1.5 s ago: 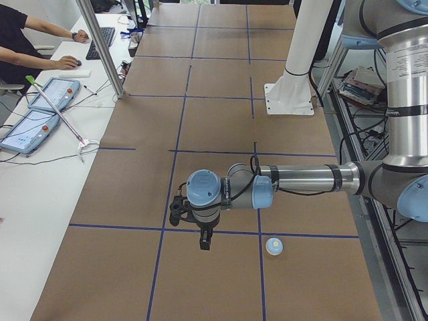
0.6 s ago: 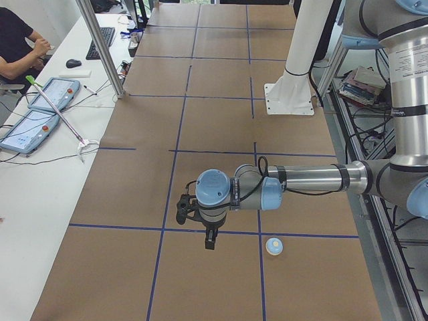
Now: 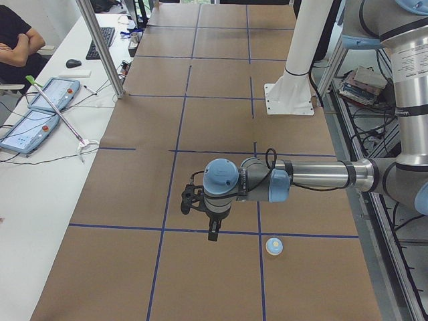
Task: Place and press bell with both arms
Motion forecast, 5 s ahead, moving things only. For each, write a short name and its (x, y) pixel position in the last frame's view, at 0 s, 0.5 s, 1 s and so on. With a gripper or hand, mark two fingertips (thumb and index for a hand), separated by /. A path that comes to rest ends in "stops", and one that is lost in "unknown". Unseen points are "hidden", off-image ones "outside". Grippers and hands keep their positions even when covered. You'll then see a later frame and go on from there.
hand on the left: outside outside outside (7, 54)/(1, 57) (6, 54)/(1, 57) (6, 54)/(1, 57) (6, 54)/(1, 57) (6, 54)/(1, 57) (10, 53)/(5, 56) (18, 52)/(11, 56) (13, 51)/(7, 54)
robot's left gripper: (214, 235)/(218, 211) (223, 238)/(226, 213) (236, 238)/(240, 216) (252, 251)/(256, 229) (264, 255)/(268, 233) (269, 256)/(273, 235) (271, 257)/(275, 236) (272, 255)/(275, 237) (266, 242)/(269, 228) (243, 183)/(246, 170) (216, 134)/(217, 122)

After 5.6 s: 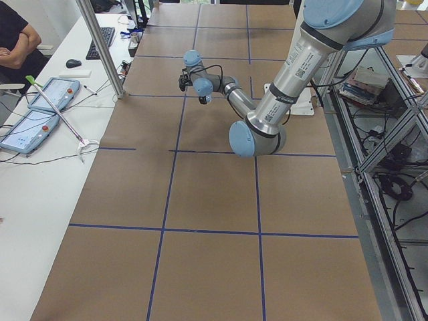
robot's left gripper: (205, 104)/(206, 95) (205, 96)/(204, 88) (202, 98)/(202, 90) (202, 99)/(202, 90) (194, 91)/(194, 80) (191, 96)/(192, 82) (191, 133)/(198, 118) (197, 161)/(205, 144) stops
robot's right gripper: (224, 4)/(222, 0) (224, 4)/(222, 1) (224, 4)/(222, 1) (224, 4)/(222, 1) (224, 5)/(222, 1) (224, 5)/(221, 1) (217, 6)/(215, 2) (205, 21)/(205, 17) (201, 55)/(202, 51) (198, 84)/(198, 84) (200, 93)/(200, 93)

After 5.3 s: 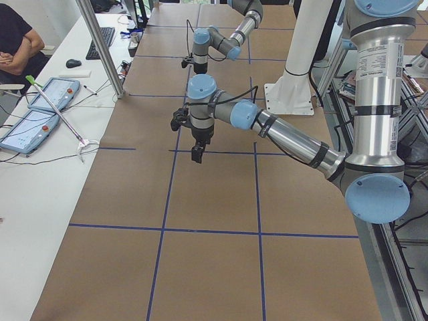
robot's left gripper: (199, 162)/(207, 145) (199, 162)/(207, 145) (199, 162)/(207, 145) (199, 164)/(207, 147) (202, 170)/(210, 152) (210, 189)/(219, 169) (215, 212)/(222, 189) (219, 221)/(223, 197) (219, 226)/(222, 202) (215, 230)/(217, 204) (219, 234)/(220, 208)
robot's right gripper: (200, 94)/(200, 94) (200, 94)/(200, 94) (199, 91)/(199, 91) (200, 58)/(200, 58) (201, 24)/(202, 22) (209, 5)/(210, 2) (218, 3)/outside (219, 3)/outside (220, 5)/outside stops

